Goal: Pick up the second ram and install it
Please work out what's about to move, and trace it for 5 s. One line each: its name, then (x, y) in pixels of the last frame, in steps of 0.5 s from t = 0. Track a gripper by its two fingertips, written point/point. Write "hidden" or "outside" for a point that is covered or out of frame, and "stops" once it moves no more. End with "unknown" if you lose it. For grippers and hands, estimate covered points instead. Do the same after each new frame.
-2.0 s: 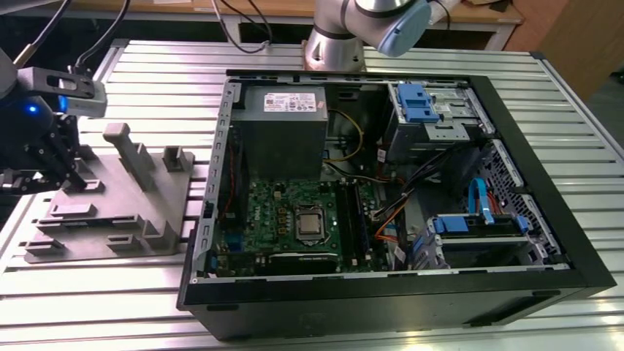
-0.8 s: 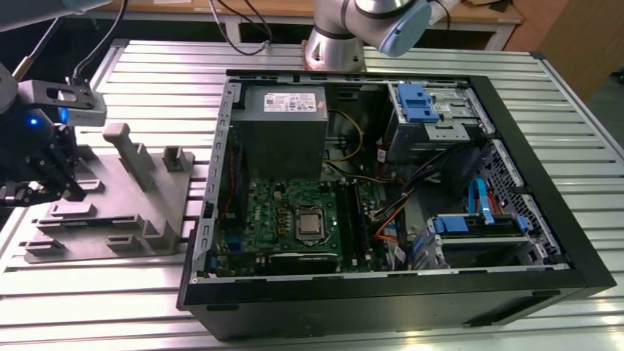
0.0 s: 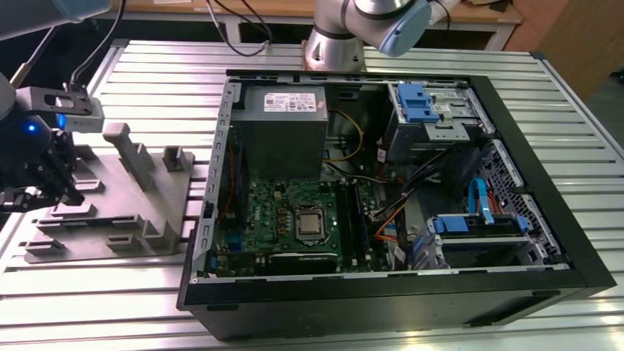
gripper: (79, 214)/(79, 214) (79, 218)/(79, 218) (81, 222)/(80, 222) (82, 224)/(82, 225) (84, 226)/(84, 226) (84, 226)/(84, 226) (85, 222)/(82, 230) (88, 222)/(83, 234) (90, 224)/(85, 236) stops

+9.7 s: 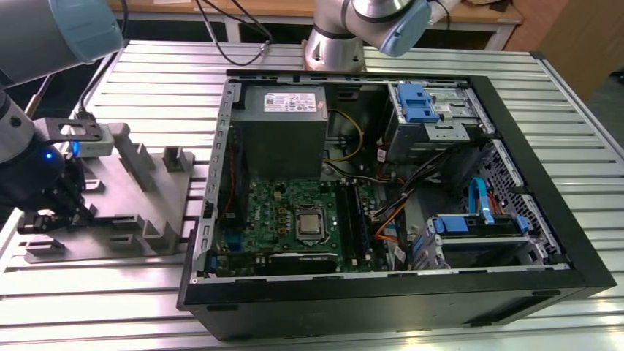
RAM stick: (87, 223) (85, 221) (84, 219) (81, 216) (77, 211) (73, 206) (68, 199) (60, 191) (51, 182) (43, 173) (31, 160)
gripper: (89, 230)/(89, 231) (88, 229)/(88, 230) (86, 228)/(86, 229) (82, 224)/(82, 225) (77, 220)/(77, 221) (71, 214)/(71, 215) (64, 208)/(64, 209) (55, 200)/(55, 201) (47, 192)/(46, 193) (37, 182)/(36, 183) (25, 171)/(24, 172)

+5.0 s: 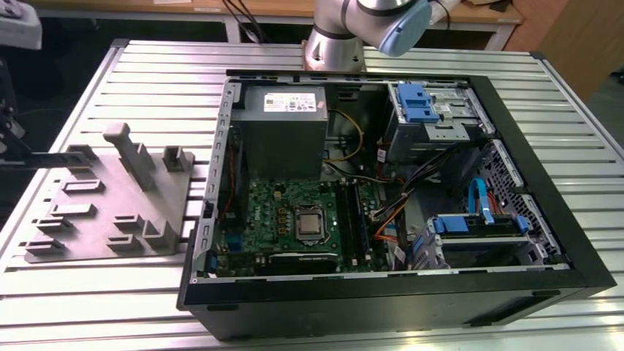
RAM stick: (31, 160) (19, 147) (11, 138) (4, 131) (4, 131) (5, 131) (10, 131) (19, 131) (30, 131) (42, 132) (54, 132)
gripper: (25, 171)/(24, 172) (12, 159)/(11, 160) outside outside outside outside (3, 143)/(3, 144) (13, 143)/(13, 144) (26, 143)/(25, 144) (39, 143)/(38, 144) (52, 143)/(51, 143)

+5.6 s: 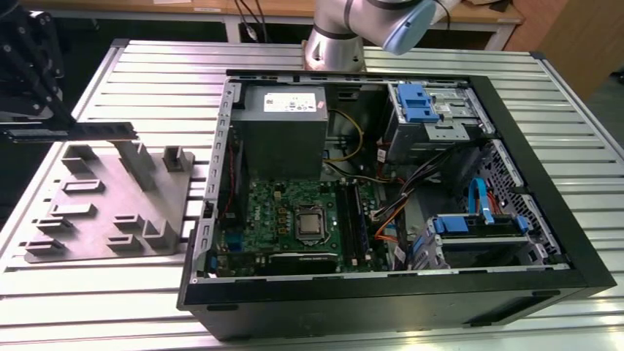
RAM stick: (70, 132) (83, 132) (97, 132) (110, 133) (127, 133) (143, 133) (158, 133) (173, 133) (189, 133) (204, 134) (219, 134)
gripper: (69, 142)/(68, 143) (83, 142)/(82, 143) (97, 142)/(97, 143) (112, 142)/(112, 143) (128, 142)/(127, 143) (143, 142)/(143, 143) (158, 142)/(158, 143) (173, 142)/(173, 143) (188, 141)/(188, 142) (204, 141)/(204, 142) (219, 141)/(219, 142)

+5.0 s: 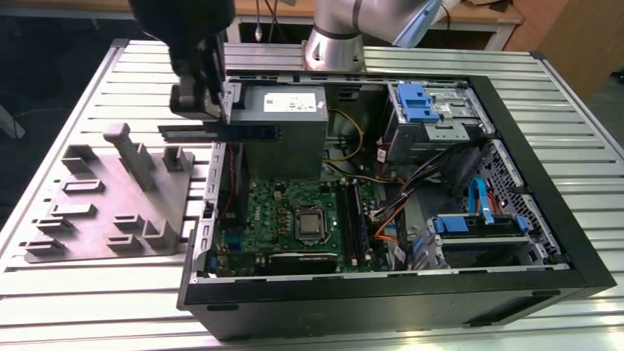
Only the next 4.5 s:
RAM stick: (219, 134) (234, 134) (249, 134) (263, 134) (277, 134) (286, 134) (291, 135) (292, 135) (296, 136) (300, 137)
gripper: (219, 141)/(219, 142) (235, 141)/(235, 142) (249, 141)/(249, 142) (264, 140)/(264, 141) (277, 140)/(277, 141) (287, 140)/(287, 141) (288, 140)/(288, 141) (290, 140)/(290, 141) (294, 141)/(294, 142) (301, 142)/(301, 143)

